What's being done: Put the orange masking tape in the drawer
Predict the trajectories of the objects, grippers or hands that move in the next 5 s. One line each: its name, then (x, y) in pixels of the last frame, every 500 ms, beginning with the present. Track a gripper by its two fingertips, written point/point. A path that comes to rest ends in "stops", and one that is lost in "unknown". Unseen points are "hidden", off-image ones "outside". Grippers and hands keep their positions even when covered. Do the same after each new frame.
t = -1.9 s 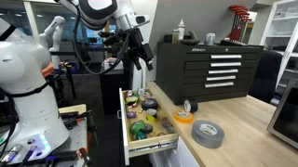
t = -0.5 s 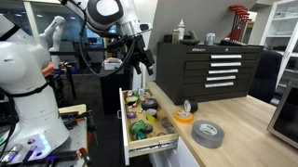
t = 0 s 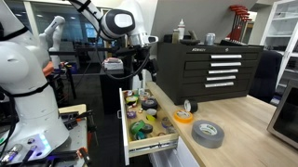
gripper: (154, 81)/(142, 80) (167, 87)/(154, 87) (171, 90)/(158, 90) (171, 92)/(158, 91) (171, 97)/(158, 96) (175, 100)/(162, 99) (181, 104)/(167, 102) (181, 108)/(168, 107) (181, 112)/(168, 110) (182, 115)/(170, 113) (180, 116)/(175, 115)

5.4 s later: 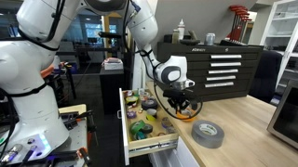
orange masking tape roll: (187, 115) (183, 108) (175, 105) (162, 104) (153, 106) (151, 110) (149, 114) (150, 120) (153, 126) stops
gripper: (180, 114)/(178, 113) (181, 105)/(178, 105) (170, 106)/(167, 105) (155, 104)/(153, 104) (148, 105)/(146, 105) (147, 110)/(144, 110) (143, 114)/(141, 114) (146, 119)/(144, 119) (155, 121)/(148, 120) (165, 116)/(152, 114) (169, 105)/(155, 103)

